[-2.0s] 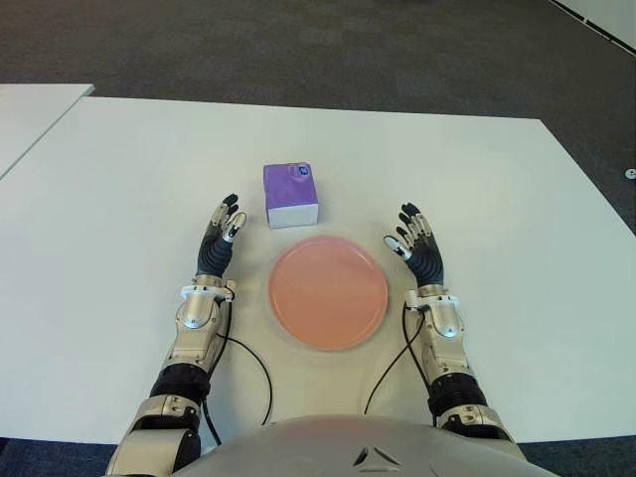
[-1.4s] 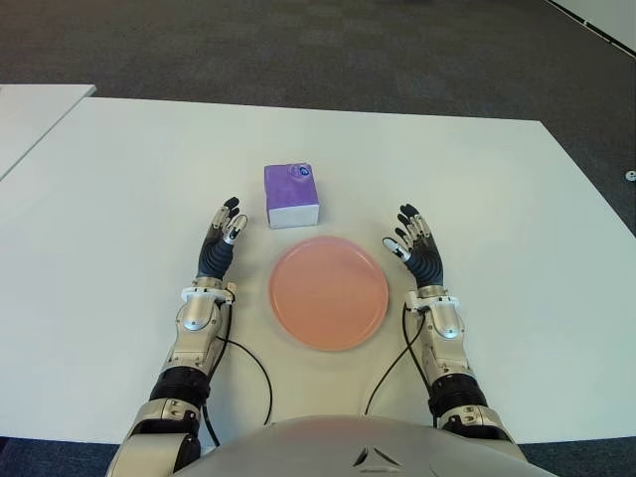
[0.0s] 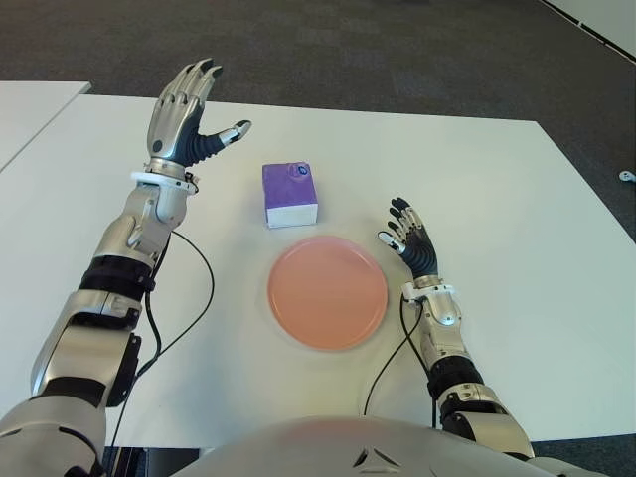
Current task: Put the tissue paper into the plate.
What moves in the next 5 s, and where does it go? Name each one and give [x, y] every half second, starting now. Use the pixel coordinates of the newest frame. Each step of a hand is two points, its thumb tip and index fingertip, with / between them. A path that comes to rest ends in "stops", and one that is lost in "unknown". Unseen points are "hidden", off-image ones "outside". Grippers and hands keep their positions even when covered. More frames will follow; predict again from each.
left robot hand: [249, 123]/[221, 69] [284, 159]/[270, 107] [293, 185]/[289, 137] [300, 208]/[303, 163] [297, 215]/[303, 170] [295, 209]/[302, 164] [292, 200]/[298, 155] [294, 201]/[300, 158] stops

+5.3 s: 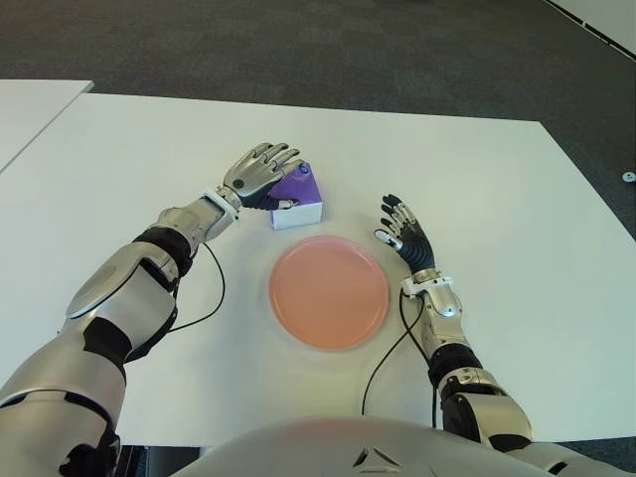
left robot hand: [298, 203]/[303, 162] [299, 200]/[302, 160] [299, 199]/[301, 160] [300, 206]/[302, 168] [301, 213]/[303, 177] [301, 216]/[303, 180] [301, 217]/[303, 181] [300, 218]/[302, 183] [299, 220]/[303, 184] [297, 223]/[303, 185] [295, 226]/[304, 187]

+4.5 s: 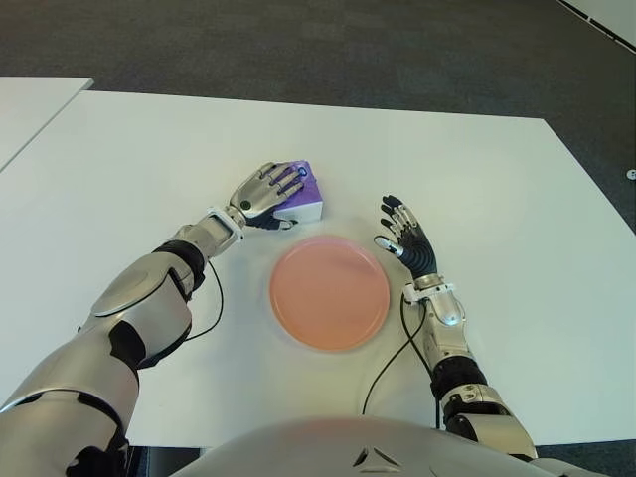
purple tissue pack: [295, 194] [295, 194] [295, 194] [296, 195] [297, 195] [300, 195] [301, 196] [300, 197] [295, 195] [298, 162] [322, 137]
left robot hand: [297, 223]/[303, 185] [295, 226]/[304, 187] [295, 227]/[305, 187] [295, 227]/[305, 187] [296, 225]/[306, 187] [302, 223]/[309, 184] [307, 222]/[308, 183] [309, 222]/[305, 183] [304, 219]/[297, 179] [306, 189]/[299, 141] [326, 176]/[326, 113]

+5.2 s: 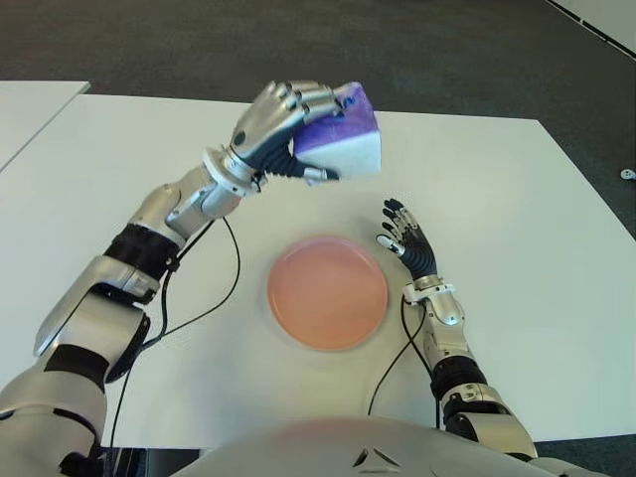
purple tissue pack: [336, 131] [333, 215] [330, 246] [327, 277] [329, 286] [333, 282] [333, 284] [330, 289] [329, 291] [326, 292] [323, 293]
left robot hand: [338, 177]/[343, 107] [327, 250]/[343, 195] [319, 279]/[343, 228] [312, 307]/[343, 262] [314, 317]/[345, 274] [323, 314]/[348, 273] [325, 313]/[351, 264] [323, 313]/[354, 249] [313, 299]/[346, 227] [303, 233]/[327, 176] [290, 167]/[300, 138]

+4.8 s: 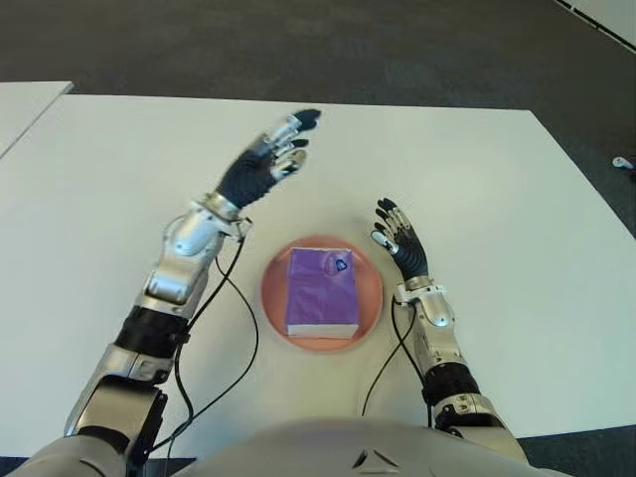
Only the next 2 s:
left robot hand: [304, 154]/[317, 123] [269, 186]/[275, 161] [251, 211]/[251, 190] [248, 215]/[244, 195] [251, 216]/[242, 197]

